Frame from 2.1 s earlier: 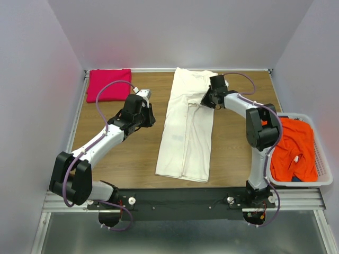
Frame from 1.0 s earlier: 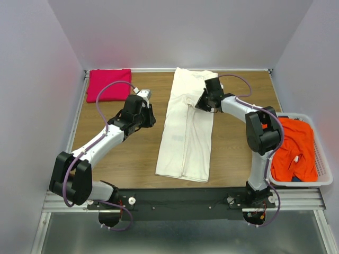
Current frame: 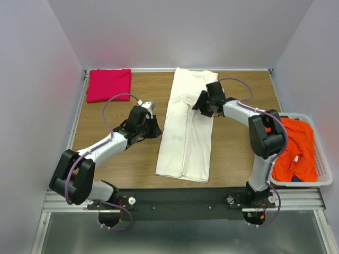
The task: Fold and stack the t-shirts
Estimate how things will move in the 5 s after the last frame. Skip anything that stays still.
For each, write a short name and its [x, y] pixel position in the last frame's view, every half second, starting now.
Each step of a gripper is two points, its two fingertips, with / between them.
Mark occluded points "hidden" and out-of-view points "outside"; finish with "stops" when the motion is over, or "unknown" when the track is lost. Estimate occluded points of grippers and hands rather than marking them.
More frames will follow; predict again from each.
robot's left gripper: [158, 133]/[162, 132] [159, 146]/[165, 146] [157, 146]/[163, 145] [159, 140]/[165, 140] [161, 145]/[167, 145] [166, 156]/[171, 156] [162, 165]/[166, 165] [162, 167]/[168, 167] [165, 169]/[165, 169] stops
robot's right gripper: [192, 108]/[201, 113] [210, 104]/[214, 106] [211, 98]/[214, 99] [208, 87]/[213, 89] [215, 100]/[223, 104] [198, 144]/[205, 145] [189, 164]/[195, 164] [191, 166]/[192, 166] [191, 166]/[191, 166] [189, 167]/[190, 167] [204, 166]/[209, 167]

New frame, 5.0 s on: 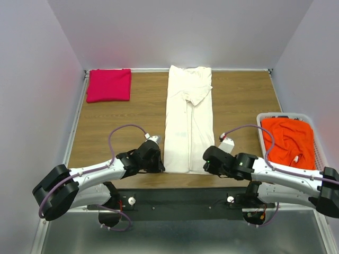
white t-shirt: [189, 122] [189, 122] [189, 122] [189, 119] [189, 115] [189, 110] [190, 105] [190, 104] stops
robot's left gripper: [164, 169]/[164, 169] [164, 170]/[164, 170] [164, 169]/[164, 169] [165, 171]/[165, 171] [170, 155]/[170, 155] [172, 132]/[172, 132] [171, 116]/[171, 116] [170, 102]/[170, 102] [170, 100]/[170, 100] [160, 92]/[163, 91] [178, 99]/[178, 99]
robot's right gripper: [204, 166]/[209, 167] [215, 166]/[222, 169] [211, 170]/[217, 173] [212, 174]/[212, 174] [209, 157]/[209, 157] [207, 131]/[207, 131] [210, 114]/[210, 114] [210, 106]/[210, 106] [210, 103]/[210, 103] [212, 96]/[218, 99] [195, 101]/[200, 103]

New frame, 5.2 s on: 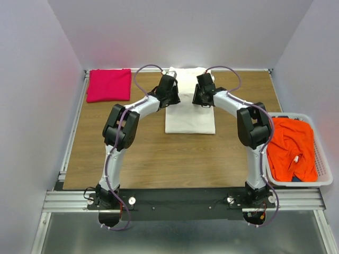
white t-shirt: [190, 102] [189, 103] [186, 110] [182, 126] [182, 130] stops
robot's left gripper: [179, 99]/[179, 99] [177, 102]/[177, 102] [169, 115]/[169, 115] [161, 133]/[161, 133] [163, 127]/[163, 127] [164, 128]/[164, 128] [162, 130]/[162, 130] [160, 129]/[160, 129] [156, 127]/[156, 127] [156, 125]/[159, 124] [149, 154]/[156, 151]
robot's right gripper: [193, 102]/[198, 103] [193, 102]/[198, 103] [189, 112]/[195, 114] [185, 132]/[190, 133] [188, 134]/[194, 135] [200, 133]/[204, 134] [198, 128]/[202, 129] [199, 128]/[203, 129] [205, 130]/[209, 131] [206, 137]/[210, 139] [205, 160]/[211, 162]

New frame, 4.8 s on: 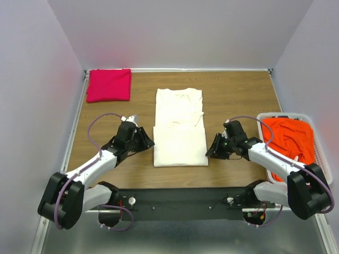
white t-shirt: [180, 129] [180, 129] [180, 129] [180, 129] [180, 129] [180, 129] [182, 134] [182, 131] [182, 122] [181, 114] [182, 112]
robot's left gripper: [149, 145]/[155, 143] [151, 164]/[158, 161] [151, 167]/[158, 164] [153, 166]/[158, 164] [155, 165]/[158, 164] [159, 166]/[159, 166] [162, 169]/[162, 169] [162, 160]/[162, 160] [161, 132]/[161, 132] [161, 93]/[163, 92] [153, 88]/[163, 82]
robot's right gripper: [206, 154]/[211, 156] [205, 162]/[211, 165] [206, 163]/[211, 166] [205, 162]/[210, 165] [205, 162]/[209, 164] [206, 162]/[206, 162] [208, 167]/[208, 167] [209, 153]/[209, 153] [206, 131]/[206, 131] [202, 88]/[205, 91] [204, 88]/[214, 94]

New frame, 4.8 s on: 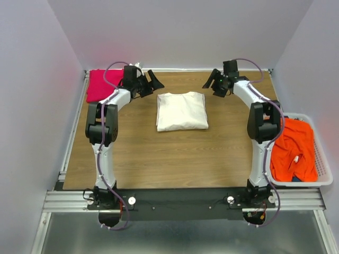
white t-shirt: [182, 112] [182, 112] [182, 112] [182, 135] [183, 143] [183, 143] [183, 143] [183, 143] [183, 143] [184, 139] [185, 132]
robot's left gripper: [154, 91]/[164, 85] [162, 91]/[167, 90] [172, 111]/[174, 110] [171, 132]/[173, 132] [163, 126]/[166, 125] [154, 121]/[161, 119] [159, 125]/[165, 123] [162, 125]/[165, 124] [164, 124]/[164, 124] [164, 118]/[164, 118] [163, 107]/[163, 107]
robot's right gripper: [202, 87]/[213, 93] [197, 98]/[206, 101] [194, 109]/[203, 112] [195, 131]/[205, 133] [203, 134]/[210, 136] [207, 130]/[211, 131] [208, 128]/[212, 129] [207, 127]/[212, 128] [206, 128]/[210, 129] [210, 120]/[210, 120] [212, 111]/[212, 111]

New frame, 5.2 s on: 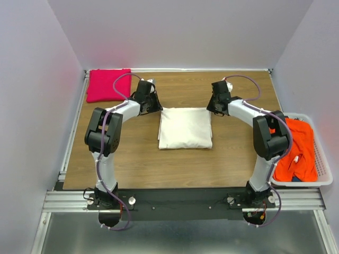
white t-shirt: [185, 128] [185, 128] [185, 128] [185, 128] [185, 129] [185, 129] [185, 129] [185, 129] [185, 129] [186, 130] [172, 119]
robot's left gripper: [161, 108]/[162, 108] [153, 96]/[159, 94] [176, 127]/[176, 127] [187, 135]/[187, 135] [185, 144]/[185, 144] [181, 136]/[181, 136] [158, 122]/[167, 120] [155, 127]/[166, 125] [160, 124]/[167, 123] [166, 122]/[166, 122] [148, 92]/[148, 92]
robot's right gripper: [210, 108]/[210, 108] [213, 103]/[216, 104] [197, 133]/[197, 133] [194, 137]/[195, 137] [199, 145]/[200, 146] [200, 137]/[201, 137] [190, 131]/[191, 131] [191, 135]/[192, 135] [191, 134]/[192, 135] [190, 129]/[192, 129] [191, 123]/[193, 124]

